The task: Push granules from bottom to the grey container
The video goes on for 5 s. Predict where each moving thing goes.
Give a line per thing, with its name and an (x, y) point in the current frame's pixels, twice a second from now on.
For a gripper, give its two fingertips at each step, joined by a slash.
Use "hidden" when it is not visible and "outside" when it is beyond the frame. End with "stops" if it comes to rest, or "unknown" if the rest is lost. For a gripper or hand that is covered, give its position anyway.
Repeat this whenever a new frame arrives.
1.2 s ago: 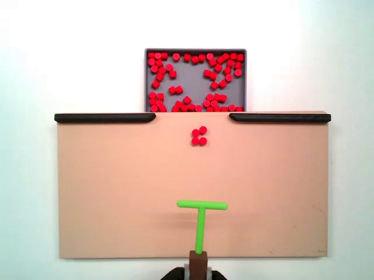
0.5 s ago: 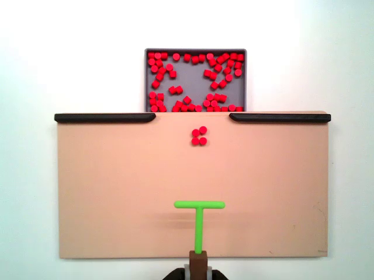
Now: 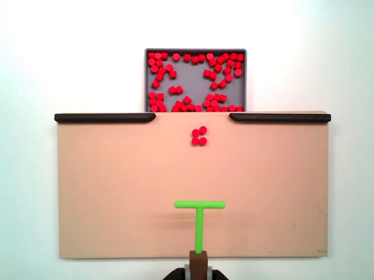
green T-shaped pusher with brown handle: (199, 238) (199, 238) (200, 238) (200, 236) (200, 221) (200, 207) (201, 186) (201, 155) (201, 124) (198, 173) (197, 220)
red cylindrical granule: (203, 130) (203, 130) (203, 130) (203, 130) (203, 130) (203, 130) (200, 119) (193, 93) (185, 66) stops
red cylindrical granule: (195, 133) (195, 133) (195, 133) (195, 133) (195, 133) (195, 133) (193, 123) (187, 98) (181, 73) stops
red cylindrical granule: (195, 141) (195, 141) (195, 141) (195, 141) (195, 141) (195, 141) (195, 134) (196, 115) (196, 97) stops
red cylindrical granule: (203, 141) (203, 141) (203, 141) (203, 141) (203, 141) (203, 141) (203, 135) (203, 121) (204, 107) stops
black robot gripper: (186, 268)/(210, 269) (187, 268)/(210, 269) (188, 267)/(211, 268) (188, 264)/(211, 265) (189, 247)/(211, 248) (190, 230)/(211, 231) (191, 208)/(210, 209) (191, 178)/(211, 179) (191, 149)/(211, 149) (188, 200)/(209, 200) (185, 248)/(209, 249)

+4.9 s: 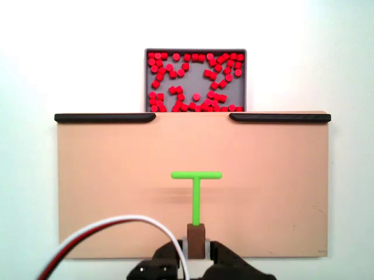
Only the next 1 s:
green T-shaped pusher with brown handle: (196, 213) (200, 242) (202, 244)
black robot gripper: (185, 240)/(208, 241) (188, 273)/(212, 274) (190, 275)/(214, 276)

